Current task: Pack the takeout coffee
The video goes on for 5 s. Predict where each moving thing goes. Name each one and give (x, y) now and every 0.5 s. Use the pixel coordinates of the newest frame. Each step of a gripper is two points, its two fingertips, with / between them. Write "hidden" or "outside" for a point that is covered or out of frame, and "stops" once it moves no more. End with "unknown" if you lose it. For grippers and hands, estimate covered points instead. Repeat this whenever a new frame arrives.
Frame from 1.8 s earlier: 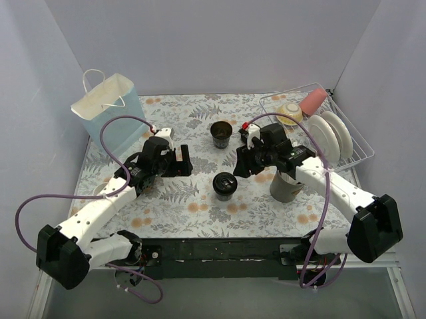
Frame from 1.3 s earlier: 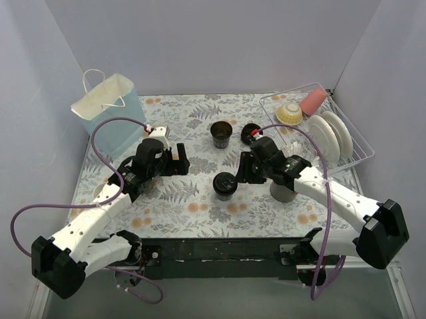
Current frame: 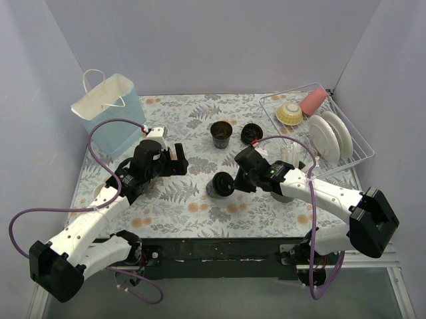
black lidded coffee cup: (220, 185) (225, 165) (245, 158) (256, 158) (255, 155) stops
light blue paper bag: (112, 116) (112, 116) (112, 116) (112, 116) (112, 116) (112, 116) (112, 116) (112, 116) (113, 116) (121, 106) (129, 95)
robot's left gripper: (163, 162)/(187, 162) (163, 162)/(187, 162) (162, 162)/(186, 162) (162, 162)/(186, 162) (162, 162)/(186, 161) (149, 131)/(175, 125) (97, 89)/(122, 78) (64, 124)/(81, 107) (75, 122)/(89, 108) (83, 112)/(84, 111) (91, 84)/(92, 83)
robot's right gripper: (233, 186)/(234, 186) (233, 169)/(233, 169) (261, 157)/(261, 157) (268, 151)/(268, 151) (266, 147)/(267, 147) (262, 135)/(268, 135) (259, 137)/(266, 136) (253, 144)/(260, 143) stops

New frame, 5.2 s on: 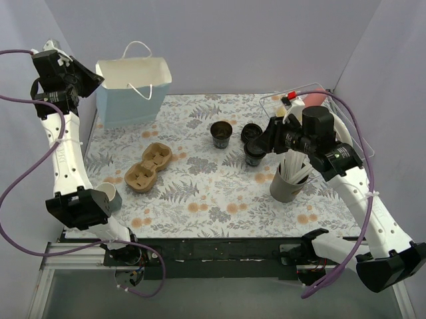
light blue paper bag: (132, 92) (191, 113) (207, 155) (209, 173) stops
robot's left gripper: (102, 78)/(103, 77) (155, 84)/(155, 83) (172, 149)/(173, 148) (173, 164)/(179, 156) (153, 147)/(166, 134) (143, 158)/(155, 143) (143, 175)/(153, 161) (142, 172)/(151, 158) (143, 172)/(151, 160) (143, 167)/(149, 159) (140, 165)/(149, 152)
robot's right gripper: (254, 141)/(261, 139) (257, 121)/(266, 120) (271, 133)/(281, 133) (259, 152)/(269, 151) (261, 154)/(270, 153) (262, 155)/(271, 154) stops

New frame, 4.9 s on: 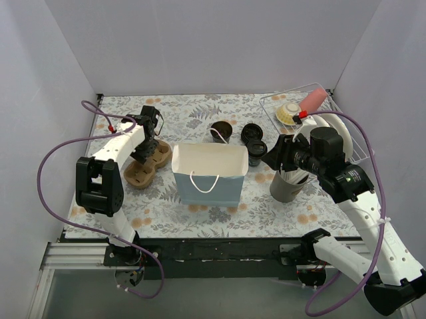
brown pulp cup carrier: (147, 163) (147, 163) (147, 163) (145, 162) (144, 161) (144, 161) (144, 161) (143, 159) (141, 150) (145, 119) (169, 108)
robot's left gripper: (141, 163)/(148, 153) (140, 168)/(150, 155) (143, 167)/(149, 159) (140, 162)/(147, 154) (138, 166)/(148, 156) (138, 167)/(148, 155) (138, 165)/(145, 157) (138, 162)/(143, 156) (133, 156)/(138, 151) (133, 117)/(140, 110) (163, 112)/(169, 106)

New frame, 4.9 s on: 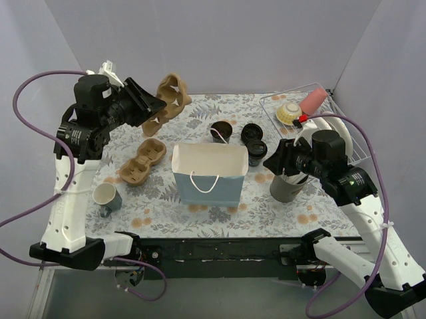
light blue paper bag: (210, 174) (210, 174) (209, 173) (207, 171) (205, 169) (202, 169) (200, 170) (200, 169) (200, 167) (199, 164) (198, 163)
brown pulp cup carrier: (166, 105) (183, 123) (193, 136) (195, 140) (197, 145) (194, 145) stops
robot's left gripper: (158, 108)/(164, 103) (178, 124)/(183, 118) (189, 147)/(194, 141) (188, 147)/(195, 142) (194, 150)/(202, 146) (188, 143)/(196, 139) (184, 145)/(192, 142) (188, 149)/(197, 146) (189, 146)/(198, 143) (187, 142)/(196, 138) (187, 147)/(196, 143)
robot's right gripper: (264, 162)/(274, 160) (266, 163)/(276, 161) (266, 163)/(276, 161) (265, 163)/(275, 161) (264, 164)/(273, 162) (257, 148)/(266, 145) (244, 146)/(252, 141) (233, 153)/(242, 149) (240, 144)/(250, 142) (233, 128)/(243, 127) (231, 136)/(236, 136)

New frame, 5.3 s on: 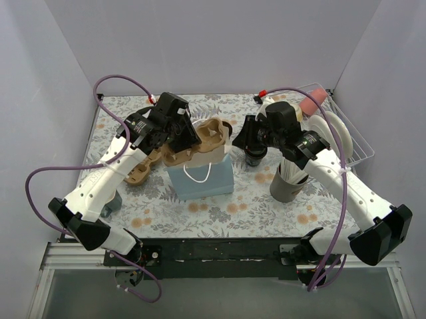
brown pulp cup carrier: (194, 142) (202, 137) (206, 137) (199, 144) (196, 145) (193, 145) (192, 144) (192, 144) (192, 144) (190, 145) (187, 148)
robot's left gripper: (191, 145)/(199, 141) (200, 139)/(207, 134) (202, 139)/(209, 134) (195, 148)/(203, 144) (192, 154)/(201, 150) (188, 150)/(196, 145) (187, 149)/(195, 144) (187, 148)/(195, 143) (186, 148)/(194, 143) (184, 148)/(192, 143) (182, 152)/(189, 146)
robot's right gripper: (233, 142)/(237, 142) (235, 144)/(240, 144) (237, 146)/(243, 146) (237, 145)/(245, 145) (238, 142)/(246, 142) (238, 143)/(246, 142) (230, 137)/(238, 137) (223, 133)/(229, 133) (224, 134)/(224, 134) (224, 140)/(224, 140) (224, 142)/(224, 142)

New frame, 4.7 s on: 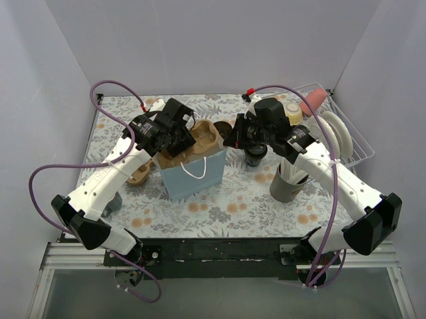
light blue paper bag: (192, 163) (191, 165) (191, 165) (190, 164) (190, 160) (192, 153) (194, 155) (196, 161) stops
brown pulp cup carrier: (188, 145) (186, 150) (185, 152) (186, 155) (187, 159) (190, 153) (194, 158) (196, 161) stops
black lidless coffee cup: (221, 134) (221, 134) (221, 134) (221, 134) (221, 134) (222, 134) (229, 130) (231, 125) stops
robot's left gripper: (183, 148)/(191, 143) (180, 156)/(188, 151) (181, 158)/(189, 153) (181, 162)/(188, 157) (175, 158)/(200, 143) (183, 145)/(208, 130) (188, 157)/(214, 146) (187, 175)/(213, 167) (185, 183)/(211, 177) (193, 185)/(207, 182) (191, 189)/(211, 184)
robot's right gripper: (224, 142)/(224, 142) (224, 142)/(224, 142) (224, 142)/(224, 142) (223, 142)/(223, 142) (223, 142)/(223, 142) (227, 146)/(227, 146) (229, 146)/(229, 146) (231, 154)/(231, 154) (230, 154)/(230, 154) (228, 151)/(228, 151) (227, 149)/(227, 149)

